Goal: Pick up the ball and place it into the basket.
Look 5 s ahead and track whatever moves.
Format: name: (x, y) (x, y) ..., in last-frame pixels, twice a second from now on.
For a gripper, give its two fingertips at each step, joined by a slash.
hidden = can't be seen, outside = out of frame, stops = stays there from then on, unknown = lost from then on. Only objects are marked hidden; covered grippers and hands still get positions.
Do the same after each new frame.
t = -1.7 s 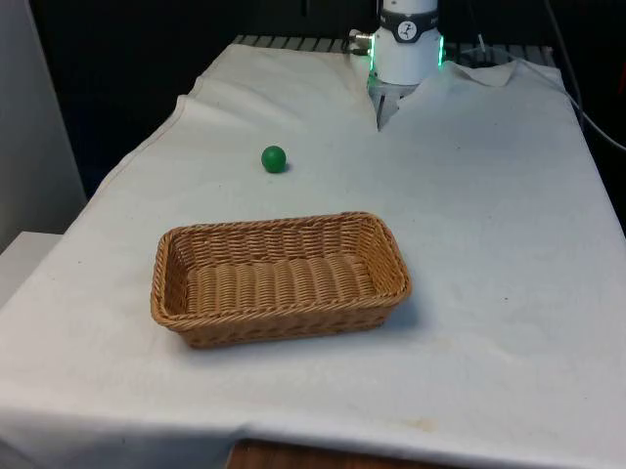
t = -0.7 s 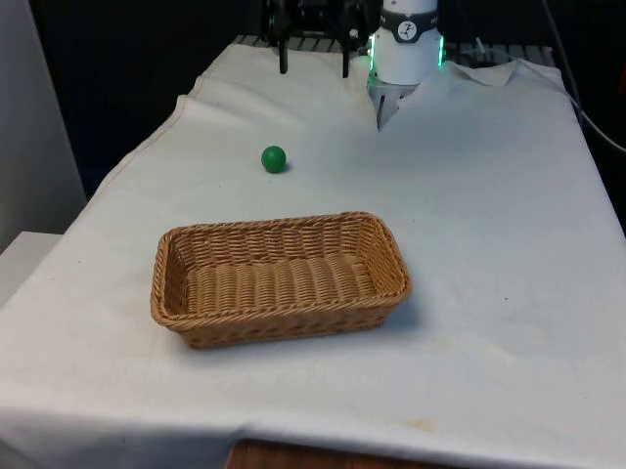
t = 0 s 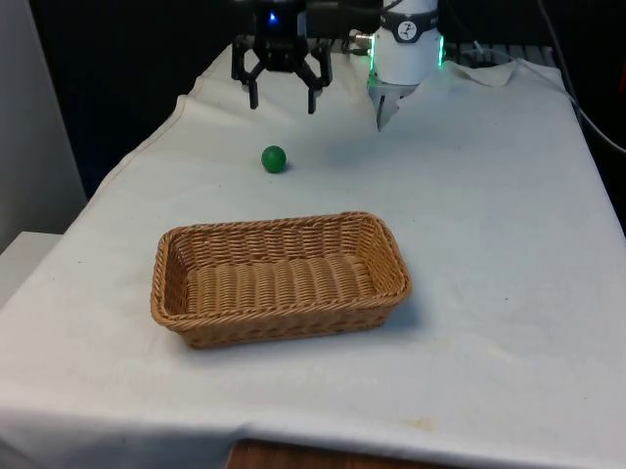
green ball: (274, 159) (274, 159) (274, 159) (274, 159) (274, 159) (277, 160) (280, 159) (282, 152) (285, 142) (287, 132) (290, 121)
black two-finger gripper: (254, 107)/(311, 112) (246, 120)/(302, 125) (238, 133)/(292, 138) (244, 145)/(296, 148) (252, 154)/(301, 155) (259, 159)/(296, 160) (266, 162)/(293, 162) (268, 156)/(296, 155) (270, 147)/(299, 146) (272, 138)/(303, 136) (274, 127)/(307, 125)

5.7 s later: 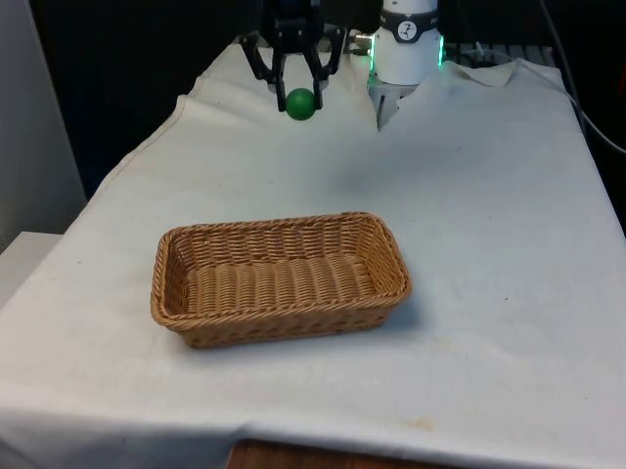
green ball: (300, 105) (312, 90) (325, 88) (334, 120) (332, 172) (331, 225) (331, 252) (331, 272) (336, 277) stops
black two-finger gripper: (282, 110)/(319, 108) (292, 96)/(332, 94) (304, 95)/(346, 92) (312, 126)/(355, 125) (311, 179)/(354, 179) (309, 231)/(352, 233) (310, 257)/(352, 259) (311, 277)/(352, 279) (302, 277)/(360, 280) (291, 270)/(369, 275) (294, 234)/(374, 237)

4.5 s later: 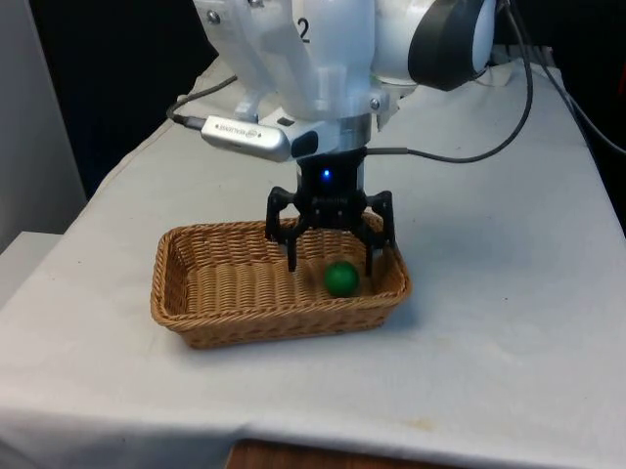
black two-finger gripper: (291, 270)/(369, 275) (294, 234)/(374, 237) (298, 196)/(380, 197) (302, 163)/(383, 163) (306, 130)/(385, 129) (312, 105)/(389, 103) (318, 80)/(394, 77) (321, 64)/(395, 61) (322, 59)/(395, 56) (325, 57)/(397, 54) (332, 52)/(402, 49)

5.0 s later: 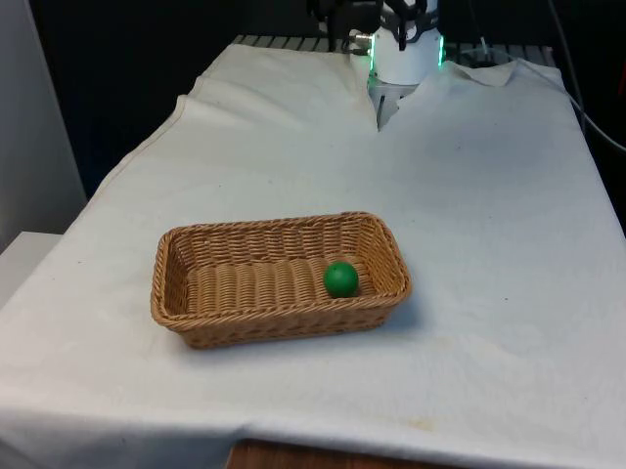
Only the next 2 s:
black two-finger gripper: (332, 52)/(402, 49) (338, 49)/(408, 48) (345, 46)/(414, 46) (352, 43)/(421, 45) (352, 42)/(421, 44)

